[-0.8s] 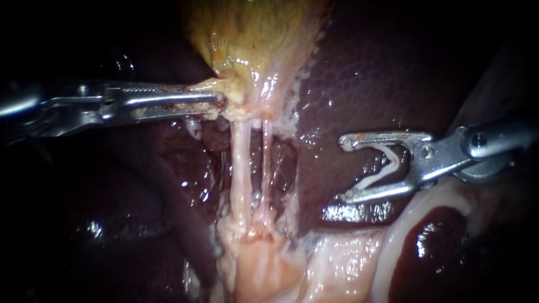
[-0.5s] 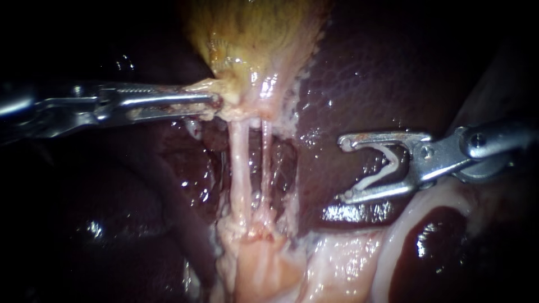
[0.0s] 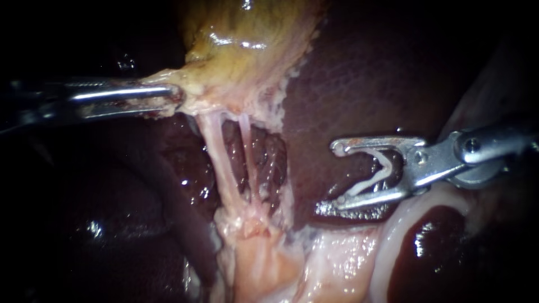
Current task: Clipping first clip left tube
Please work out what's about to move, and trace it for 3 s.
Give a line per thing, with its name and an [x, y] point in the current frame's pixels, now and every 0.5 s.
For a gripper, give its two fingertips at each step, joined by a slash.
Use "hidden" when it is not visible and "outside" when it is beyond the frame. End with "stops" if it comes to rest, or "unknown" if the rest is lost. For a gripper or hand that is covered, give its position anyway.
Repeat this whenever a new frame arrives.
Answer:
white surgical clip: [366, 173] [300, 200] [264, 201] [236, 208] [217, 220] [209, 224] [202, 227]
thick pale duct: [222, 167] [221, 165] [220, 164] [216, 166] [211, 168] [207, 171] [205, 173]
right gripper: [334, 147]/[330, 206] [268, 176]/[265, 236] [235, 177]/[230, 235] [206, 186]/[201, 241] [185, 202]/[182, 246] [176, 211]/[174, 239] [169, 219]/[168, 234]

